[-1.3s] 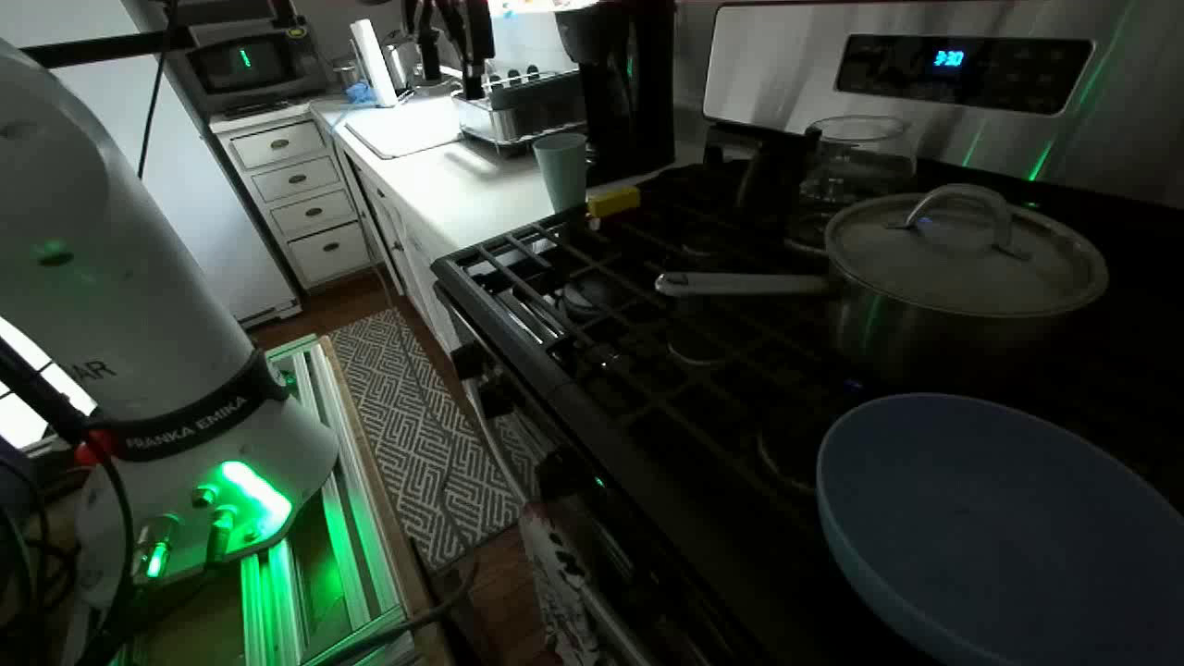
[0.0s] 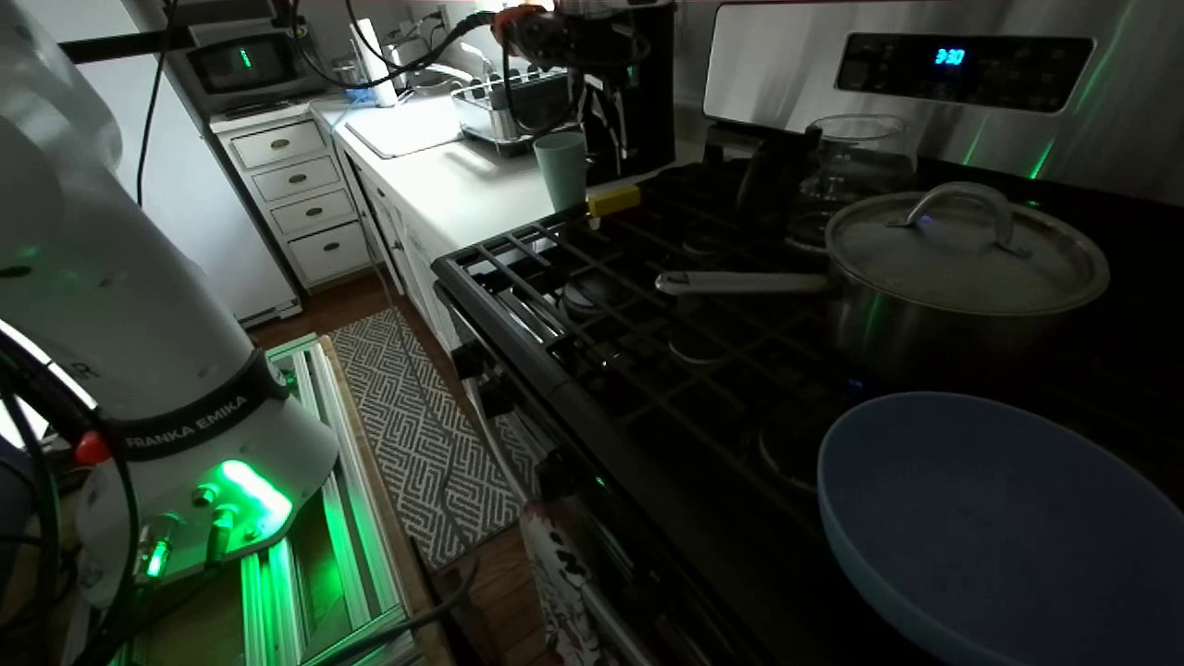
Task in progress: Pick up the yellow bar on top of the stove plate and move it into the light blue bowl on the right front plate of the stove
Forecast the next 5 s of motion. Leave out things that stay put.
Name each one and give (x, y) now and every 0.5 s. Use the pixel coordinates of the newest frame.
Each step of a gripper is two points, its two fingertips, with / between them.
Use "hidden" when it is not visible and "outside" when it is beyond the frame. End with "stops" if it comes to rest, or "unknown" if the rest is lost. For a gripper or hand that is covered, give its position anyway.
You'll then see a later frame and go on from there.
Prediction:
yellow bar: (614, 200) (614, 200) (614, 200) (614, 200) (616, 200) (611, 171) (640, 94) (775, 76) (910, 57) (906, 194) (902, 331)
gripper: (627, 174)/(597, 151) (658, 195)/(625, 173) (645, 186)/(612, 165) (634, 209)/(606, 190) (628, 211)/(616, 204) (622, 180)/(611, 175) (657, 104)/(645, 101) (718, 94)/(707, 90) (933, 85)/(918, 77) (938, 292)/(944, 267) (833, 455)/(873, 425)

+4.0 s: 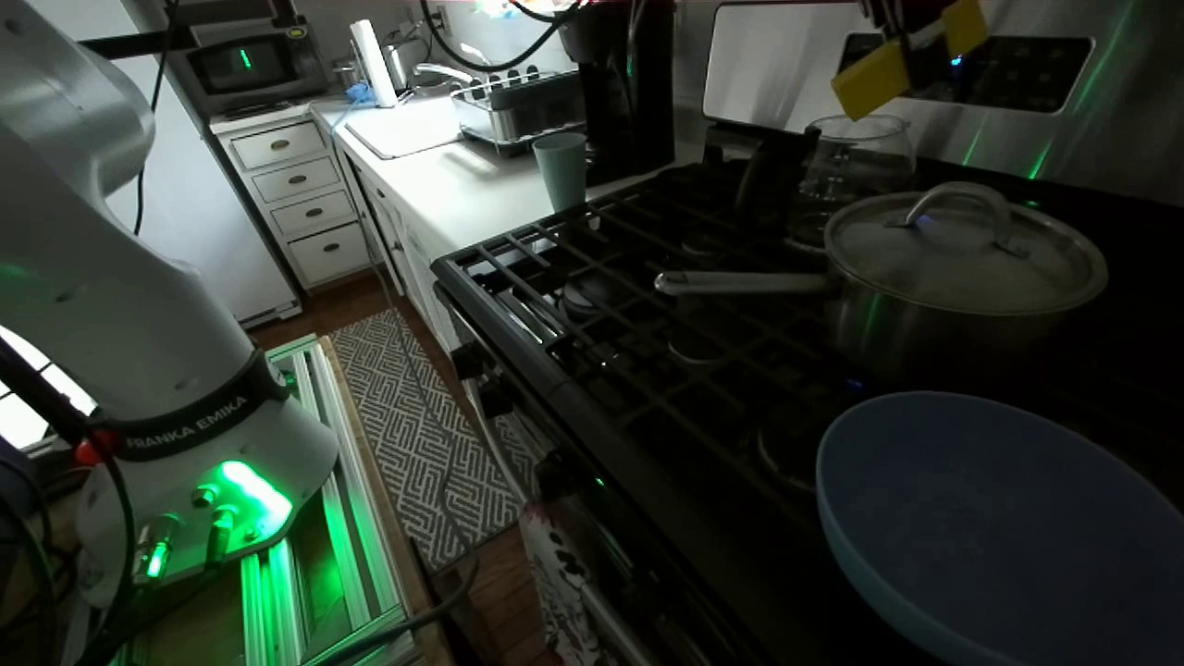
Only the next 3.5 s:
yellow bar: (910, 57) (906, 194) (902, 331) (916, 427) (967, 444) (1018, 461) (1040, 501) (993, 539)
gripper: (933, 85)/(918, 77) (938, 292)/(944, 267) (833, 455)/(873, 425) (876, 461)/(925, 436) (906, 485)/(944, 459) (1010, 500)/(1038, 470) (1015, 562)/(1051, 515) (1026, 519)/(1061, 436)

